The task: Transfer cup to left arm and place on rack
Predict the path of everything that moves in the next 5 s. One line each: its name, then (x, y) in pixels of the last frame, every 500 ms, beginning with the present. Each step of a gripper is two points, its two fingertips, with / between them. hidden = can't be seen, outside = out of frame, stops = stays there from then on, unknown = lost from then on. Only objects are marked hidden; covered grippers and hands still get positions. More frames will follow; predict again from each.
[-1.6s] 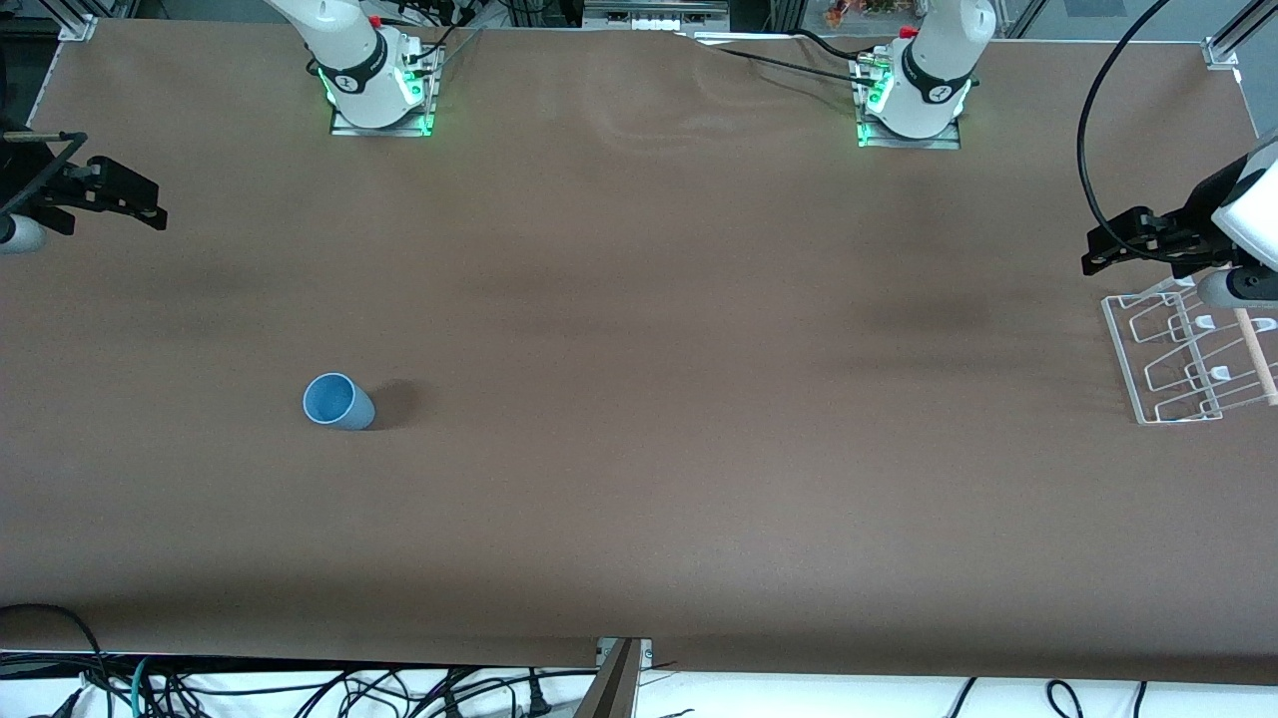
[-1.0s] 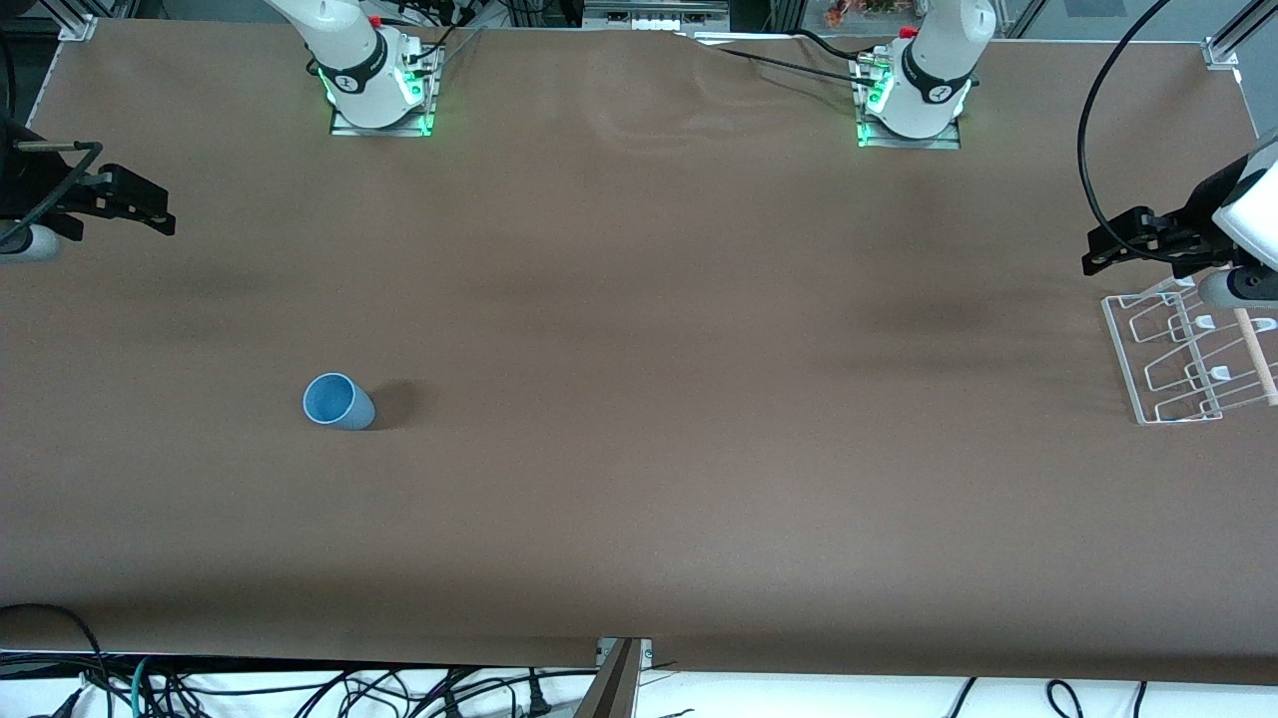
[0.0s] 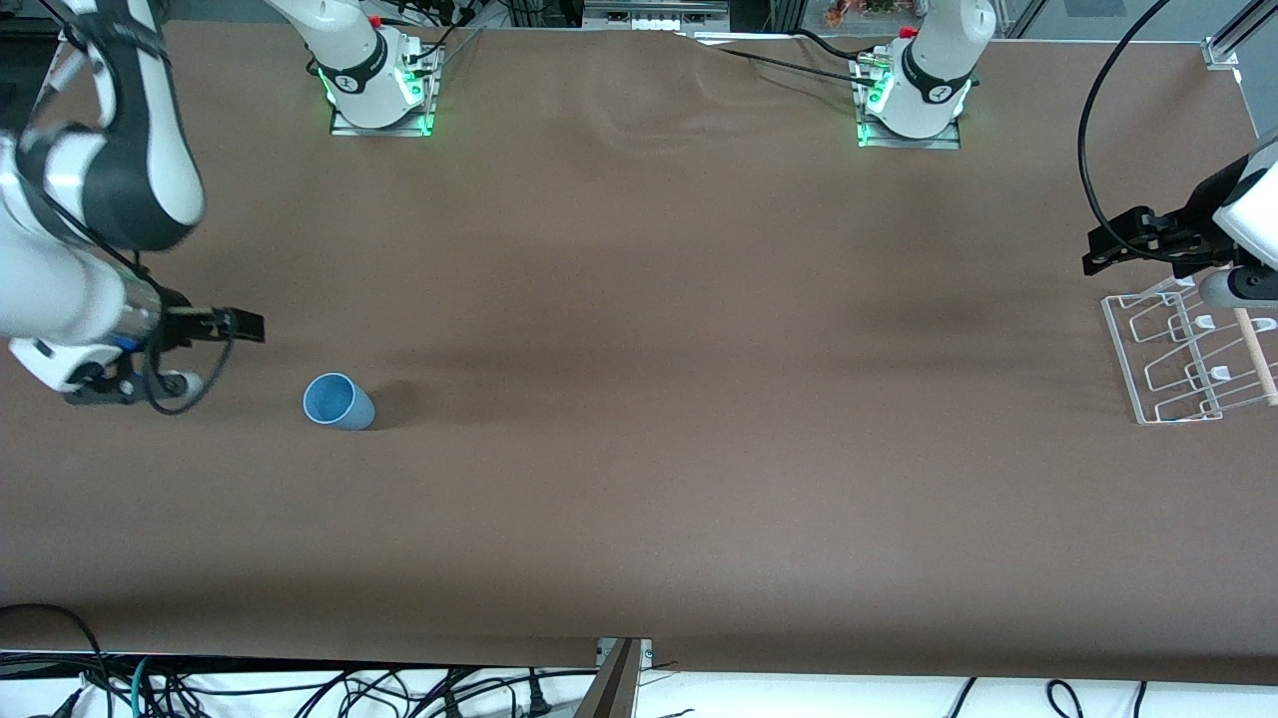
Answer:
blue plastic cup: (339, 403) (339, 403) (339, 403) (339, 395) (357, 388) (418, 373) (499, 351) (559, 340) (608, 331) (676, 314) (689, 311)
robot's left gripper: (1088, 266)/(1170, 269) (1088, 266)/(1170, 269) (1088, 266)/(1170, 269) (1088, 266)/(1170, 269) (1088, 266)/(1171, 269) (1089, 267)/(1171, 268) (1075, 267)/(1154, 266) (1001, 276)/(1071, 282) (834, 284)/(900, 311) (693, 275)/(747, 319) (735, 302)/(773, 358)
robot's right gripper: (188, 337)/(255, 333) (243, 378)/(302, 374) (263, 392)/(319, 388) (289, 392)/(317, 390) (313, 392)/(319, 392) (392, 375)/(396, 375) (468, 357)/(472, 356) (532, 336)/(536, 336) (584, 333)/(588, 333) (652, 317)/(657, 316) (664, 313)/(668, 313)

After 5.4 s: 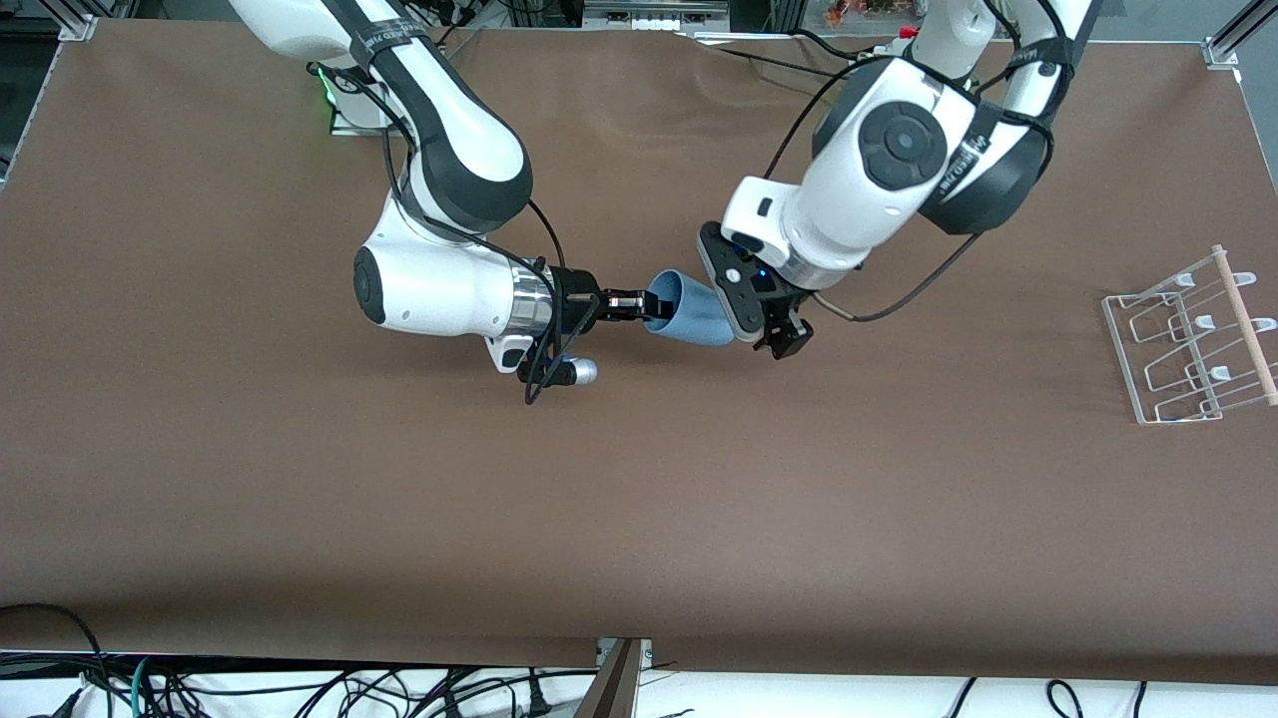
blue plastic cup: (691, 309) (693, 305) (687, 309) (723, 311) (814, 313) (995, 298) (1152, 292) (1224, 255) stops
robot's left gripper: (731, 283)/(759, 344) (707, 286)/(729, 344) (698, 302)/(715, 353) (721, 308)/(737, 352) (827, 295)/(852, 340) (1001, 255)/(1037, 296) (1167, 245)/(1213, 273) (1235, 216)/outside (1215, 209)/(1263, 224) stops
robot's right gripper: (665, 311)/(670, 311) (669, 307)/(674, 306) (666, 309)/(671, 309) (670, 305)/(679, 304) (584, 308)/(621, 306) (431, 346)/(481, 338) (300, 353)/(370, 342) (104, 285)/(192, 288) (54, 237)/(146, 241) (61, 238)/(152, 240) (65, 240)/(155, 243)

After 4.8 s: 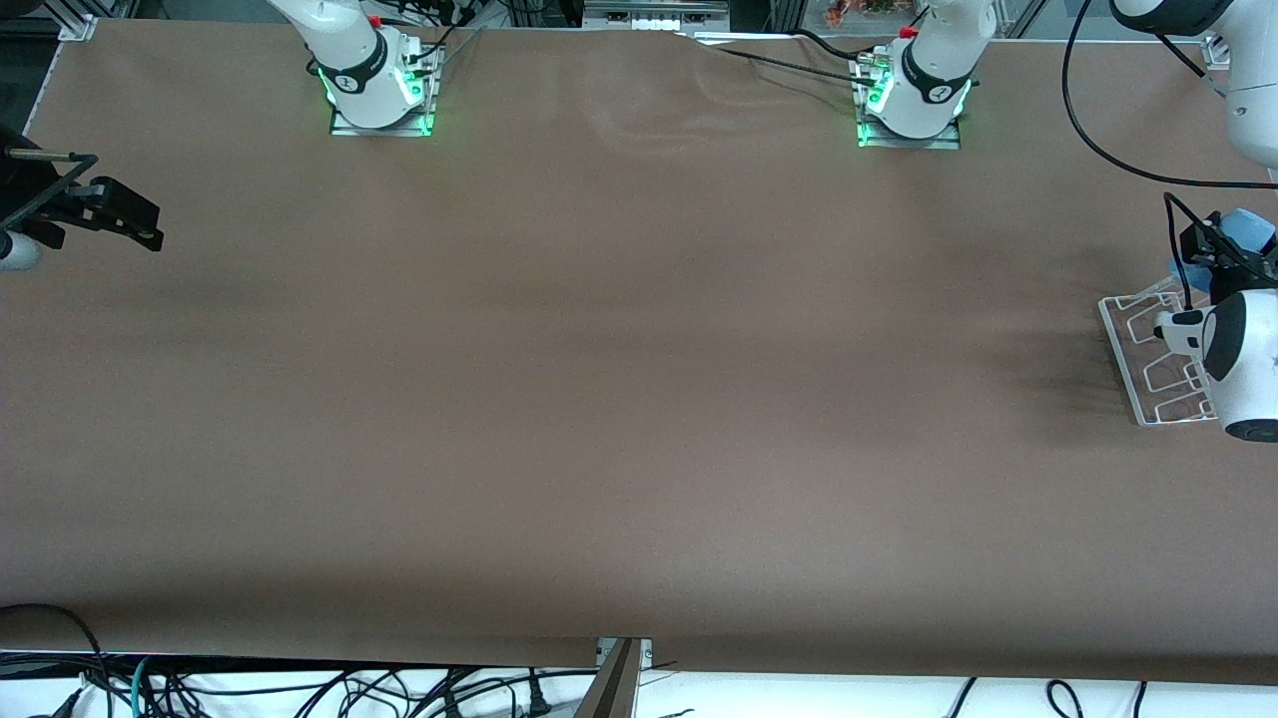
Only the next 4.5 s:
blue plastic cup: (1226, 249) (1231, 248) (1220, 257) (1210, 264) (1166, 290) (1146, 303) stops
robot's left gripper: (1215, 213)/(1265, 227) (1227, 211)/outside (1212, 221)/(1262, 237) (1202, 232)/(1251, 250) (1193, 235)/(1252, 257) (1199, 246)/(1265, 271) (1195, 247)/(1276, 273) (1102, 237)/(1188, 246) (1035, 247)/(1114, 249) (1071, 254)/(1149, 247)

